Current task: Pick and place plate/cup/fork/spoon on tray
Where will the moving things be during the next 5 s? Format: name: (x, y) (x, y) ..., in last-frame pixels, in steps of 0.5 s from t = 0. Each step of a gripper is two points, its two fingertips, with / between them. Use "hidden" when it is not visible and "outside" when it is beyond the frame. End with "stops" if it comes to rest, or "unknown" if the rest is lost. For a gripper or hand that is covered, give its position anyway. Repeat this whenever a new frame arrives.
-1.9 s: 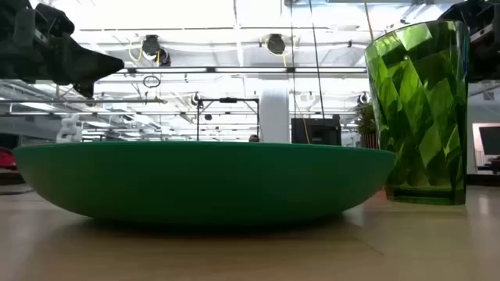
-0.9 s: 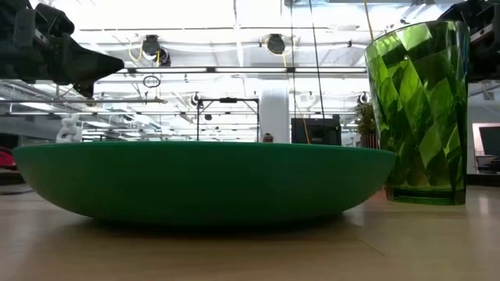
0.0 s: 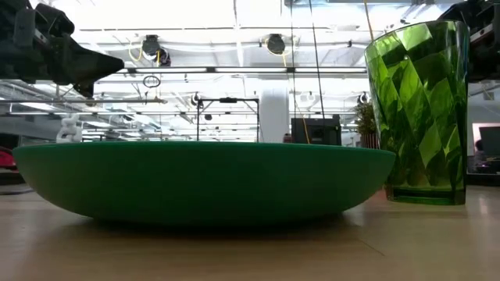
robot's left gripper: (123, 65)/(122, 63) (123, 65)/(122, 63) (123, 65)/(122, 63) (124, 63)/(122, 61) outside outside outside outside outside outside outside
robot's right gripper: (388, 59)/(388, 59) (388, 59)/(388, 59) (388, 59)/(388, 59) (388, 59)/(388, 59) (388, 59)/(388, 59) (388, 59)/(388, 59) (388, 59)/(388, 59) (388, 59)/(388, 59) (388, 56)/(388, 56) (394, 11)/(394, 11) outside

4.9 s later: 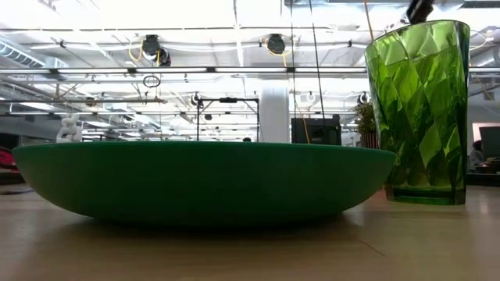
green faceted translucent cup: (420, 110) (420, 110) (420, 110) (420, 110) (421, 110) (421, 110) (416, 87) (378, 32) (308, 1) hidden hidden
robot's right gripper: outside outside outside outside outside/(456, 1) (481, 43)/(441, 57) (458, 36)/(454, 37) outside outside outside outside

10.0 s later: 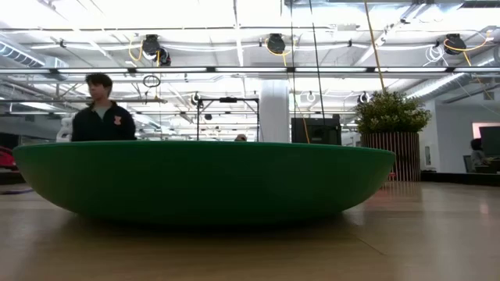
robot's right gripper: outside outside outside outside outside outside outside outside outside/(269, 17) outside/(271, 20) outside/(273, 19)

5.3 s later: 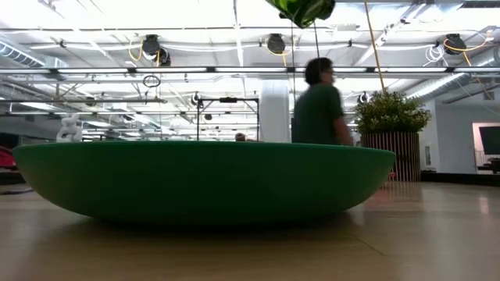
green faceted translucent cup: (292, 2) (272, 19) (252, 36) (232, 53) (211, 75) (200, 91) (198, 115) (197, 124) (197, 131) (197, 138) (192, 143)
robot's left gripper: outside outside (222, 13)/(223, 12) (207, 41)/(208, 41) (192, 57)/(193, 57) (186, 69)/(186, 69) (188, 95)/(189, 95) (186, 106)/(187, 106) (187, 113)/(188, 113) (185, 118)/(185, 118) (179, 126)/(180, 125)
robot's right gripper: outside/(282, 20) (327, 20)/(322, 45) (358, 36)/(347, 57) (353, 53)/(348, 73) (318, 34)/(327, 61) (314, 8)/(321, 38) outside/(328, 24) outside/(330, 25) outside/(330, 24) stops

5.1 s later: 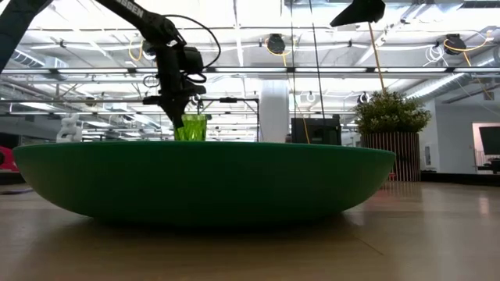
robot's left gripper: (177, 128)/(179, 127) (181, 130)/(184, 129) (178, 130)/(185, 129) (174, 119)/(187, 117) (165, 91)/(178, 87) (160, 64)/(173, 56) (159, 29)/(176, 15) (154, 2)/outside (151, 6)/outside (135, 47)/(151, 23) (132, 39)/(151, 8)
robot's right gripper: outside/(330, 25) outside/(330, 24) (323, 2)/(329, 27) (320, 5)/(328, 28) (321, 8)/(328, 30) (319, 6)/(333, 36) outside/(356, 30) outside/(382, 48) outside/(389, 6) outside (323, 31)/(376, 97)

